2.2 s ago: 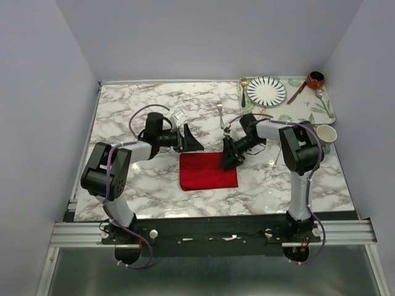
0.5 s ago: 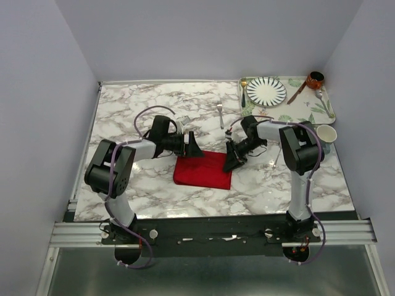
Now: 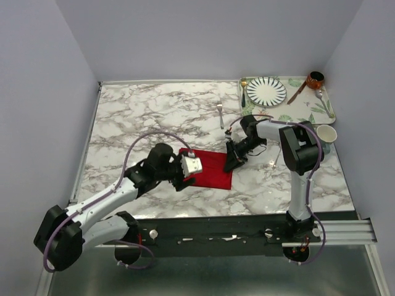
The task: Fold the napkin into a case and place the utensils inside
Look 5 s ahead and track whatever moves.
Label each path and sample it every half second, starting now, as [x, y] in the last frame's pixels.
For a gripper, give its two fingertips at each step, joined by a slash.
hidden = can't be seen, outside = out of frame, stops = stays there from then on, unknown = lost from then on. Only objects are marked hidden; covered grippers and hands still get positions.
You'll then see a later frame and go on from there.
red cloth napkin: [204, 168] [204, 168] [204, 168] [205, 174] [205, 177] [206, 178] [206, 178] [206, 176] [206, 173] [205, 177] [203, 183]
robot's left gripper: [189, 165]/[194, 180] [191, 183]/[190, 195] [194, 184]/[194, 184] [194, 192]/[194, 192] [194, 192]/[193, 197] [198, 194]/[198, 194] [200, 192]/[200, 192] [200, 179]/[200, 179] [202, 174]/[202, 174] [200, 178]/[200, 178] [197, 186]/[197, 186]
robot's right gripper: [225, 171]/[227, 171] [225, 171]/[227, 171] [225, 171]/[227, 171] [226, 177]/[228, 178] [226, 178]/[228, 179] [227, 178]/[229, 179] [227, 179]/[228, 180] [227, 179]/[229, 179] [228, 178]/[230, 178] [229, 163]/[232, 163] [224, 164]/[227, 163]

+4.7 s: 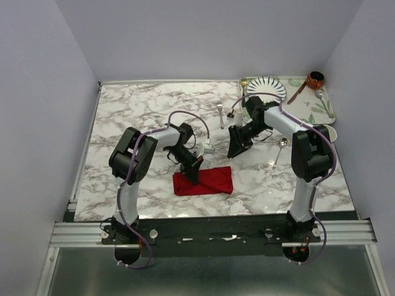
robot's left gripper: [197, 184]/[197, 184] [197, 186]/[197, 186] [199, 174]/[199, 174] [196, 174]/[196, 174] [196, 174]/[196, 174] [196, 174]/[196, 174] [192, 174]/[194, 175] [185, 161]/[188, 166] [207, 166]/[210, 173] [217, 169]/[220, 175] [220, 172]/[223, 178]
robot's right gripper: [228, 157]/[231, 157] [225, 173]/[228, 173] [226, 174]/[228, 174] [225, 174]/[229, 173] [226, 165]/[232, 164] [221, 169]/[226, 168] [225, 173]/[225, 173] stops

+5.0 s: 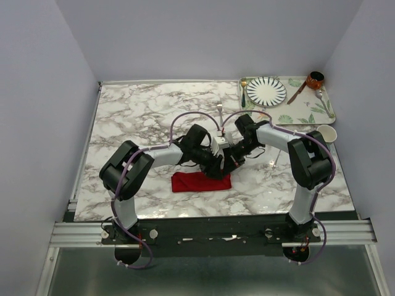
robot's left gripper: [220, 172]/[223, 178] [219, 178]/[219, 178] [218, 181]/[218, 181] [217, 187]/[217, 187] [211, 187]/[211, 187] [212, 187]/[212, 187] [212, 186]/[212, 186] [212, 185]/[212, 185] [212, 185]/[212, 185] [215, 179]/[215, 179] [214, 180]/[214, 180]

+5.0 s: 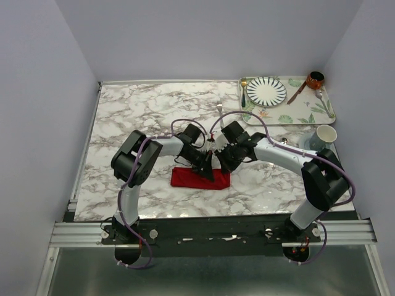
robot's left gripper: [214, 180]/[214, 180] [215, 177]/[215, 177] [202, 168]/[207, 167] [210, 165]/[210, 165] [223, 175]/[223, 175] [223, 175]/[223, 175] [223, 174]/[223, 174] [217, 167]/[218, 166] [212, 176]/[213, 176] [213, 179]/[214, 178] [217, 176]/[218, 175]

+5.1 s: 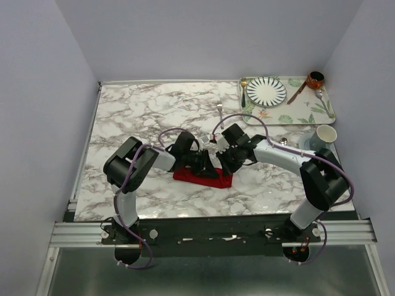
robot's left gripper: [217, 176]/[219, 175] [221, 173]/[222, 173] [223, 176]/[223, 175] [219, 172]/[221, 170] [191, 153]/[195, 152] [176, 151]/[178, 156] [186, 171]/[186, 174] [190, 173]/[190, 174] [191, 171]/[191, 173] [191, 166]/[192, 170] [178, 113]/[191, 130]
robot's right gripper: [224, 174]/[224, 174] [225, 173]/[225, 173] [224, 173]/[224, 173] [226, 175]/[226, 175] [223, 176]/[226, 174] [207, 158]/[211, 154] [202, 162]/[205, 160] [201, 164]/[201, 164] [200, 165]/[200, 165] [199, 160]/[199, 159] [203, 118]/[216, 106]

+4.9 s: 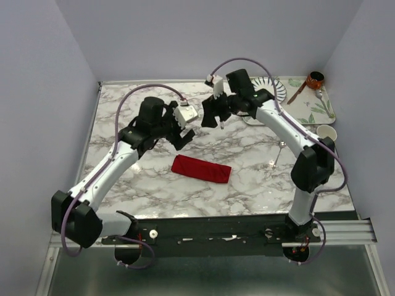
robot's left gripper: [182, 121]/[193, 139] [189, 138]/[196, 150] [192, 181]/[192, 181] [194, 178]/[194, 178] [195, 177]/[195, 177] [196, 177]/[196, 177] [196, 177]/[196, 177] [195, 177]/[195, 177] [195, 177]/[195, 177] [194, 164]/[196, 165] [205, 159]/[206, 159]
robot's right gripper: [202, 126]/[212, 117] [203, 130]/[213, 123] [204, 147]/[205, 147] [199, 161]/[200, 161] [197, 162]/[199, 162] [206, 156]/[211, 153] [207, 158]/[210, 156] [205, 161]/[208, 159] [207, 163]/[207, 162] stops

